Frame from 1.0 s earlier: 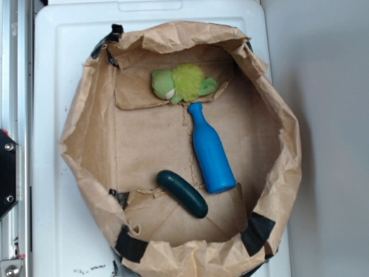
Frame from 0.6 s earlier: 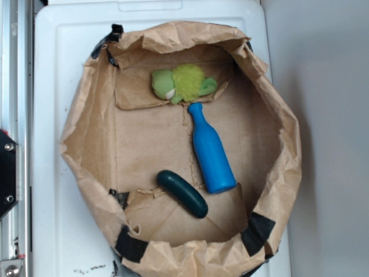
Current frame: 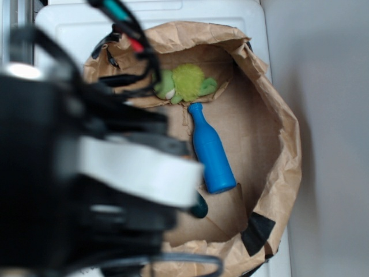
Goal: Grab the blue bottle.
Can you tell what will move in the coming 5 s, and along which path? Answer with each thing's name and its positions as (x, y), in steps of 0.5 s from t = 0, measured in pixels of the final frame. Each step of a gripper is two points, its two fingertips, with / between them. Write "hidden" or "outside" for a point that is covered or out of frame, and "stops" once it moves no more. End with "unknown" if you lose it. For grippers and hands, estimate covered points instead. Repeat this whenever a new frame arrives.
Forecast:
dark green toy cucumber: (183, 193) hidden hidden (183, 193) (183, 193) (183, 193) (184, 192) (185, 190) (186, 188) (187, 187) (189, 186)
black robot gripper: (138, 136)/(135, 211) (160, 138)/(157, 213) (202, 138)/(199, 211) (247, 113)/(218, 162) (252, 122)/(206, 153) (246, 124)/(203, 153) (241, 128)/(199, 154) (236, 133)/(195, 156) (231, 139)/(192, 157) (229, 141)/(190, 159) (228, 142)/(189, 160)

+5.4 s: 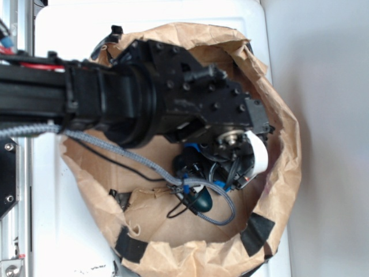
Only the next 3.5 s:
dark green toy cucumber: (190, 186) (192, 179) (192, 179) (193, 182) (206, 201) (213, 221) (217, 223) (213, 224)
black robot gripper: (227, 143)/(188, 162) (224, 130)/(186, 149) (231, 103)/(193, 123) (223, 121)/(188, 141) (220, 139)/(189, 157) (228, 147)/(200, 164) (235, 149)/(206, 166) (209, 126)/(179, 144)

